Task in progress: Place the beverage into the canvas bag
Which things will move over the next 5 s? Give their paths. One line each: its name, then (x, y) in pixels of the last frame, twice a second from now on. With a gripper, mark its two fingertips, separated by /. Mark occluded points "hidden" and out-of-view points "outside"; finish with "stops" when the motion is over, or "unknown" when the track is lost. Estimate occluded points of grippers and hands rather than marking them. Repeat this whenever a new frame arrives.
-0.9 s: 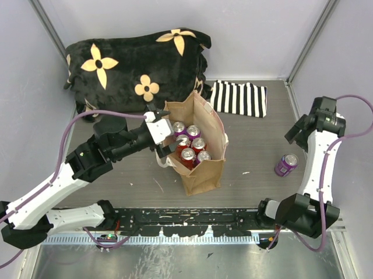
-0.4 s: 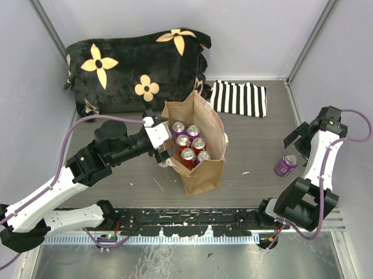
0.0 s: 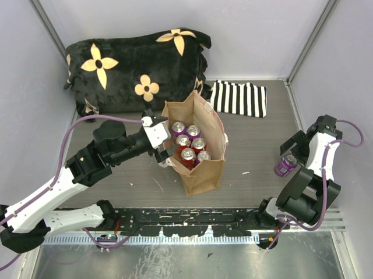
purple soda can: (286, 165) (287, 166) (283, 136) (225, 115) (188, 132) (186, 163) hidden hidden hidden hidden hidden
robot's left gripper: (169, 119)/(181, 144) (167, 119)/(180, 144) (157, 117)/(173, 136) (139, 119)/(158, 130) (138, 122)/(157, 132) (139, 122)/(158, 132) (141, 123)/(159, 134) (141, 124)/(159, 135) stops
robot's right gripper: (282, 155)/(298, 172) (282, 161)/(293, 171) (277, 130)/(289, 140) (222, 90)/(237, 95) (179, 133)/(196, 131) (178, 166)/(194, 161) (183, 176)/(199, 171) (182, 181)/(198, 175) (187, 184)/(201, 178) (187, 182)/(203, 177) (173, 161)/(195, 154)

